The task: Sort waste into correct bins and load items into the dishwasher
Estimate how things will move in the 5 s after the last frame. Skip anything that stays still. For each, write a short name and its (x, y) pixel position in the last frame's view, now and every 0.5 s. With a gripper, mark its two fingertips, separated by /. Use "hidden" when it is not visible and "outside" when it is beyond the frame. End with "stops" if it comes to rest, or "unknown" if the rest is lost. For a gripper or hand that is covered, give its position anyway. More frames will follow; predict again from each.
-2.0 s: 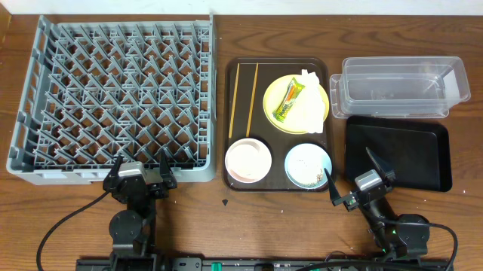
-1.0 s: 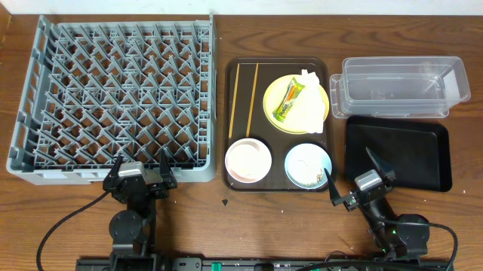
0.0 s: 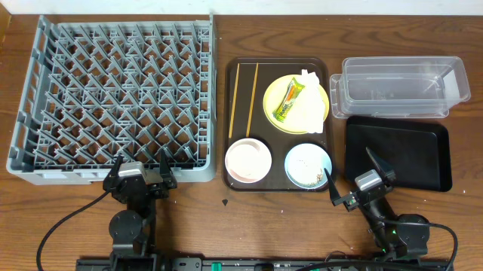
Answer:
white crumpled napkin: (311, 102) (311, 102) (311, 102) (311, 102) (311, 102) (311, 102) (313, 95) (341, 71) (412, 76) (397, 86) (384, 94)
robot's left gripper: (123, 157)/(161, 151) (123, 157)/(161, 151) (126, 155)/(165, 151) (134, 139)/(176, 144) (153, 118)/(192, 122) (159, 119)/(196, 125) stops
robot's right gripper: (326, 169)/(365, 149) (326, 169)/(365, 149) (325, 168)/(364, 148) (332, 158)/(372, 138) (320, 101)/(354, 93) (305, 107)/(326, 106) (313, 116)/(314, 116) (332, 83)/(332, 83) (405, 82)/(405, 82) (368, 65)/(379, 76) (280, 91)/(299, 89)

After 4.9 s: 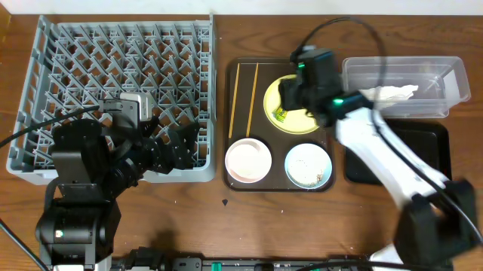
green snack wrapper: (288, 99) hidden (349, 84) (368, 89) hidden hidden hidden (370, 88) hidden hidden (370, 88)
white cup: (247, 159) (247, 159) (247, 159) (247, 159) (247, 159) (252, 151) (261, 139) (269, 126) (248, 138) (233, 146) (228, 148)
robot's left gripper: (159, 119)/(197, 125) (159, 119)/(197, 125) (159, 119)/(197, 125) (159, 119)/(197, 125) (159, 120)/(197, 126) (163, 130)/(199, 135) (155, 154)/(192, 152) (167, 135)/(201, 136) (214, 132)/(229, 140) (225, 144)/(228, 155) (225, 146)/(227, 155)
robot's right gripper: (281, 88)/(300, 85) (287, 101)/(294, 101) (326, 73)/(326, 73) (380, 75)/(394, 91) (352, 84)/(375, 93) (268, 148)/(285, 141) (260, 155)/(261, 154) (282, 119)/(282, 119) (258, 124)/(258, 124) (240, 128)/(240, 128) (233, 132)/(233, 127)

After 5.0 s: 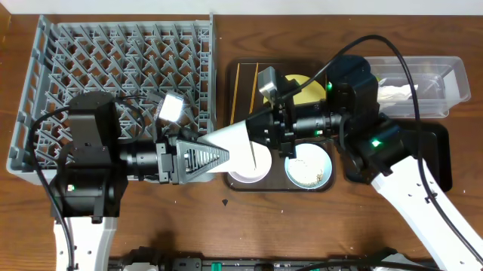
white cup: (228, 148) (219, 143) (143, 148) (122, 151) (122, 154) hidden hidden hidden hidden hidden hidden
light blue bowl: (308, 166) (308, 166) (308, 166) (308, 166) (308, 166) (308, 166) (310, 166) (314, 163) (316, 160) (313, 155) (357, 139)
rice and food scraps: (309, 170) (309, 170) (309, 170) (309, 170) (309, 170) (309, 170) (310, 171) (314, 168) (316, 165) (313, 160) (362, 150)
robot's left gripper: (225, 146)/(227, 155) (208, 147)/(222, 147) (126, 162)/(150, 148) (108, 157)/(129, 140) (111, 157)/(141, 135) (151, 146)/(184, 143) (171, 152)/(204, 155) (167, 152)/(201, 155) stops
robot's right gripper: (233, 132)/(233, 127) (266, 111)/(278, 96) (272, 129)/(288, 116) (265, 135)/(280, 121) (269, 137)/(285, 124) (291, 145)/(311, 143) (283, 162)/(296, 161) (291, 164)/(291, 164) (293, 160)/(294, 160) (290, 158)/(290, 158) (349, 131)/(349, 131)

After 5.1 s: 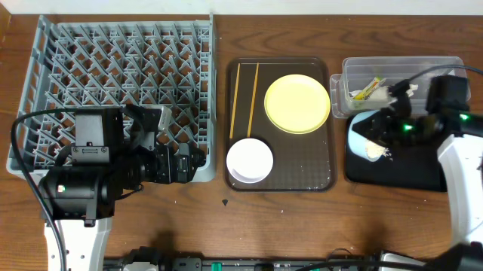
light blue bowl: (368, 135) (369, 129) (368, 133) (366, 135) (366, 135) (366, 138) (351, 153) (311, 158) (307, 160) stops
rice and food scraps: (374, 148) (376, 158) stops
robot's left gripper: (165, 152)/(202, 155) (165, 152)/(202, 155) (165, 152)/(202, 155) (165, 152)/(202, 155) (166, 152)/(202, 155) (166, 152)/(202, 155) (166, 152)/(202, 155) (166, 152)/(202, 156) (165, 130)/(204, 133) (224, 96)/(250, 100) (240, 107)/(254, 110)
robot's right gripper: (356, 126)/(356, 126) (368, 124)/(368, 124) (367, 126)/(367, 126) (366, 128)/(366, 128) (366, 130)/(366, 130) (368, 127)/(368, 127) (342, 148)/(342, 148) (290, 164)/(293, 163) (293, 148)/(314, 144) (323, 132)/(344, 132) (322, 136)/(344, 136)

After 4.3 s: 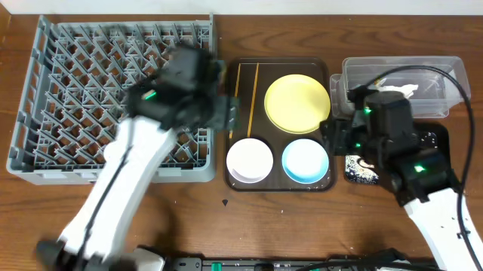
wooden chopstick: (253, 100) (253, 100) (253, 100) (253, 100) (227, 80) (206, 91) (199, 103) stops
wooden chopstick: (235, 100) (235, 100) (235, 100) (235, 100) (235, 100) (235, 100) (235, 100) (235, 100) (236, 100) (248, 100) (234, 92)
robot's left gripper: (202, 108)/(235, 112) (239, 98)/(257, 102) (243, 111)/(255, 113) (250, 113)/(251, 114) (228, 93)/(229, 94) (199, 104)/(200, 104) (203, 94)/(212, 94) (233, 94)/(250, 97) (231, 102)/(246, 106) (242, 107)/(253, 109) (250, 109)/(251, 109)
robot's right gripper: (321, 125)/(343, 125) (322, 134)/(343, 134) (322, 136)/(344, 137) (323, 139)/(344, 140) stops

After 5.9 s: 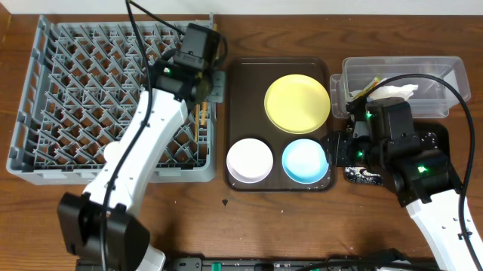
light blue bowl: (305, 161) (305, 161) (305, 161) (305, 161) (298, 151) (287, 135) (202, 106) (144, 88) (147, 90) (161, 100) (168, 107)
wooden chopstick: (210, 77) (206, 102) (207, 112) stops
robot's left gripper: (204, 85)/(205, 85) (191, 104)/(202, 104) (220, 102)/(236, 103) (276, 132)/(291, 138) (286, 152)/(293, 155) (285, 142)/(286, 143) (166, 89)/(167, 89) (121, 80)/(123, 80) (132, 82)/(134, 82) (152, 86)/(162, 92) (188, 98)/(208, 103)
robot's right gripper: (322, 141)/(342, 141) (322, 141)/(342, 141) (321, 142)/(344, 144) (372, 134)/(399, 150) stops

